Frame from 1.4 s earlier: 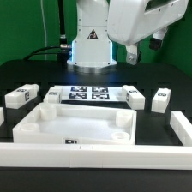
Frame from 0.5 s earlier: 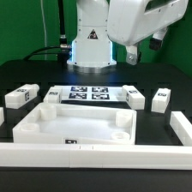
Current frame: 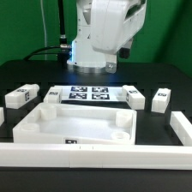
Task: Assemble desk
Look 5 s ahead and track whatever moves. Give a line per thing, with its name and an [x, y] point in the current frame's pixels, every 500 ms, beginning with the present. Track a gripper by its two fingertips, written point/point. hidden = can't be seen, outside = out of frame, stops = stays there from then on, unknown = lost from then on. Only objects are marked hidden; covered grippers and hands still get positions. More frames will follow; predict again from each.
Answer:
white square tabletop: [78, 126] [78, 126] [78, 126] [78, 126] [78, 126] [77, 126] [77, 127] [84, 129] [97, 130] [116, 131] [126, 131]
gripper: [115, 69]/[124, 58] [111, 75]/[120, 64] [104, 95]/[109, 84] [103, 107]/[108, 95] [102, 119]/[107, 105] [103, 120]/[105, 114] [104, 118]/[105, 116] [106, 117]/[106, 116] [110, 118]/[110, 117] [129, 119]/[129, 118] [140, 118]/[139, 117]

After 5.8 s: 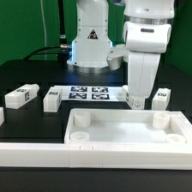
gripper: [138, 106]/[139, 93] [138, 103]/[141, 91] [136, 101]/[151, 91] [134, 99]/[157, 93] [142, 95]/[172, 95] [149, 96]/[179, 98] [148, 97]/[178, 100] [141, 97]/[170, 97] [143, 98]/[173, 98] [146, 101]/[174, 102] [149, 103]/[177, 104]

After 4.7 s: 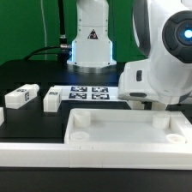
white table leg: [161, 100] [161, 100] [162, 100] [160, 91] [159, 82] [161, 75] [169, 70] [172, 72] [174, 76] [175, 80] [176, 84]
gripper: [148, 102]/[176, 103] [149, 104]/[177, 105] [156, 104]/[170, 105] [155, 102]/[167, 102] [153, 83]/[166, 82] [156, 82]/[170, 80] [164, 67]/[180, 65] [166, 60]/[184, 57] [169, 62]/[187, 59] [166, 62]/[185, 59] [166, 66]/[184, 64]

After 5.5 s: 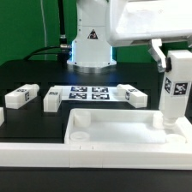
white table leg: [176, 88] [180, 96] [180, 101] [181, 100] [182, 100] [181, 104] [180, 107] stops
gripper: [170, 69]/[188, 68] [176, 82]/outside [174, 81]/outside [177, 82]/outside [178, 80]/outside [176, 86]/outside [176, 89]/outside [166, 90]/outside [168, 83]/outside [166, 78]/outside [168, 88]/outside

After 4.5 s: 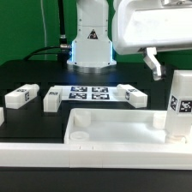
gripper: [166, 78]/outside [168, 88]/outside [163, 87]/outside [164, 83]/outside [169, 83]/[190, 80] [172, 83]/[189, 80] [171, 82]/[190, 81] [173, 81]/[190, 83] [170, 81]/outside [162, 82]/outside [165, 85]/outside

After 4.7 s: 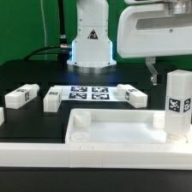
gripper: [163, 83]/outside [166, 85]/outside [170, 87]/outside [176, 85]/[190, 82] [172, 85]/[190, 83] [170, 84]/[189, 85] [166, 84]/outside [162, 85]/outside [165, 87]/outside [168, 89]/outside [175, 87]/[188, 84]

